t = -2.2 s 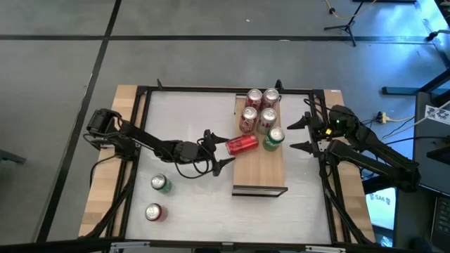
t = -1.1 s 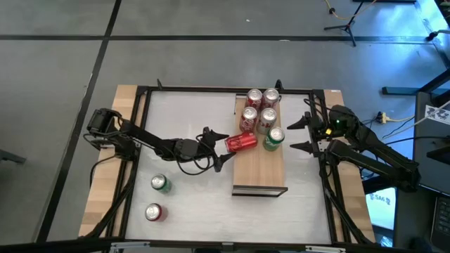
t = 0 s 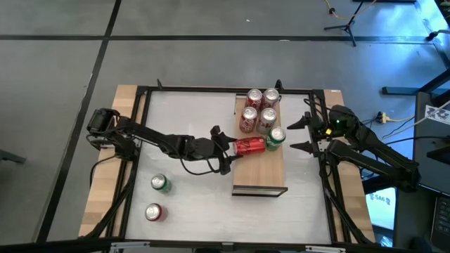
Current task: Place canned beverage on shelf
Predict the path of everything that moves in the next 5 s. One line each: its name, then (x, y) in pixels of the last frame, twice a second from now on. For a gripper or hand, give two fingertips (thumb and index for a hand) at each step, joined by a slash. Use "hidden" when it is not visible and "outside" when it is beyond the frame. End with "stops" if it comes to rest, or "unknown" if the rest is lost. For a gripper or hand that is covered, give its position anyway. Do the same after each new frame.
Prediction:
red soda can: (250, 146) (248, 146) (247, 146) (247, 143) (247, 140) (245, 137) (243, 139) (243, 142) (243, 148) stops
robot's left gripper: (238, 141)/(242, 154) (236, 141)/(240, 154) (236, 139)/(239, 153) (237, 134)/(240, 149) (237, 130)/(240, 143) (237, 127)/(239, 140) (234, 129)/(236, 142) (235, 132)/(236, 146) (236, 137)/(236, 151) stops
robot's right gripper: (290, 145)/(287, 129) (290, 145)/(287, 129) (290, 145)/(287, 129) (290, 145)/(287, 129) (290, 145)/(287, 129) (290, 145)/(287, 129) (290, 145)/(287, 129) (290, 145)/(287, 129) (294, 151)/(287, 135) (296, 153)/(288, 139) (299, 155)/(287, 139)

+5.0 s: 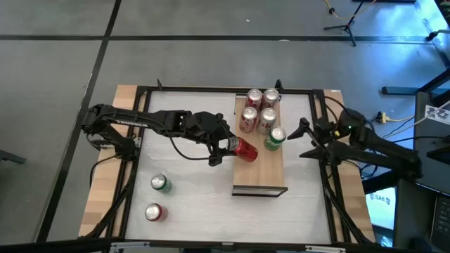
red soda can: (243, 149) (244, 152) (245, 151) (245, 148) (245, 139) (243, 136) (243, 137) (247, 138) stops
robot's left gripper: (236, 138)/(236, 152) (237, 139)/(237, 153) (239, 140)/(239, 154) (240, 137)/(240, 152) (238, 129)/(240, 143) (236, 125)/(238, 138) (237, 126)/(239, 140) (240, 127)/(242, 140) stops
robot's right gripper: (299, 155)/(287, 139) (297, 150)/(289, 131) (293, 147)/(286, 128) (278, 147)/(271, 127) (271, 148)/(266, 128) (271, 148)/(266, 128) (271, 148)/(265, 128) (271, 147)/(265, 127) (259, 140)/(259, 120) (249, 136)/(250, 115) (241, 131)/(244, 110)

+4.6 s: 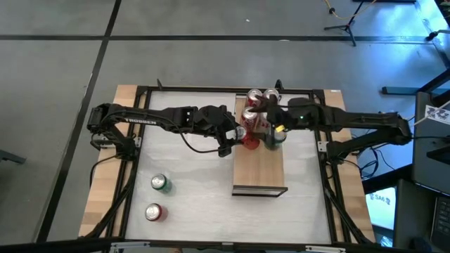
robot's left gripper: (241, 126)/(243, 140) (241, 127)/(243, 141) (241, 127)/(243, 141) (241, 126)/(243, 140) (242, 125)/(244, 138) (242, 125)/(245, 140) (242, 120)/(244, 139) (224, 120)/(226, 138) (225, 122)/(230, 139) (230, 122)/(236, 138) (234, 123)/(240, 140)

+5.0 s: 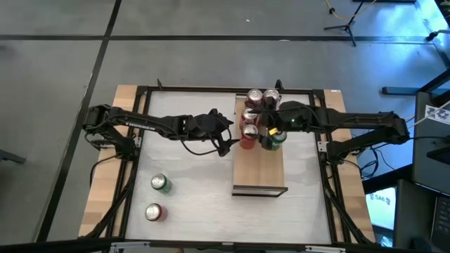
passerby's hand: outside outside (30, 19)/(26, 24) (66, 28)/(62, 34) (144, 34)/(141, 41) (247, 33)/(244, 38) (290, 59)/(284, 63) (394, 75)/(388, 79) (412, 79)/(406, 81) outside outside
robot's left gripper: (234, 123)/(240, 140) (231, 124)/(236, 140) (222, 138)/(226, 154) (178, 157)/(187, 169) (152, 171)/(168, 177) (148, 181)/(166, 183) (151, 183)/(169, 183) (152, 184)/(170, 181) (152, 185)/(170, 182) (157, 180)/(172, 180) (167, 167)/(177, 176)
robot's right gripper: (246, 133)/(249, 113) (251, 130)/(254, 109) (264, 137)/(264, 115) (273, 161)/(267, 138) (274, 166)/(268, 142) stops

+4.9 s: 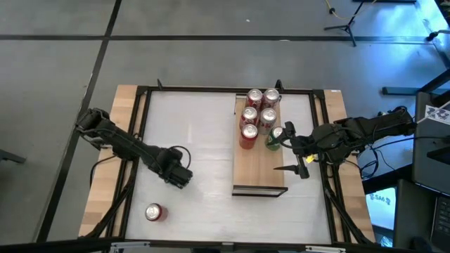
robot's left gripper: (163, 171)/(175, 178) (187, 153)/(191, 166) (196, 149)/(194, 163) (196, 149)/(194, 163) (198, 151)/(196, 166) (199, 150)/(197, 166) (199, 150)/(200, 166) (201, 149)/(206, 165) (197, 150)/(204, 164) stops

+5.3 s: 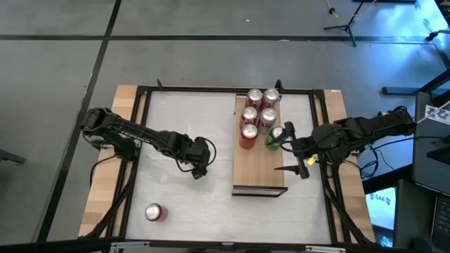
green soda can: hidden hidden hidden (219, 157) (221, 159) (226, 161) (233, 162) (249, 162) (266, 162) (280, 163) (285, 166)
robot's left gripper: (195, 152)/(203, 166) (195, 154)/(202, 167) (199, 157)/(204, 168) (211, 150)/(213, 164) (224, 149)/(224, 166) (227, 151)/(227, 168) (227, 151)/(226, 169) (227, 151)/(226, 172) (225, 153)/(224, 173) (233, 154)/(234, 174) (235, 156)/(235, 175)
robot's right gripper: (274, 168)/(268, 145) (274, 168)/(268, 145) (274, 168)/(267, 145) (258, 172)/(252, 148) (243, 173)/(239, 148) (233, 176)/(231, 152) (230, 176)/(228, 155) (234, 174)/(231, 157) (257, 169)/(253, 152) (280, 173)/(279, 155) (280, 178)/(280, 161)

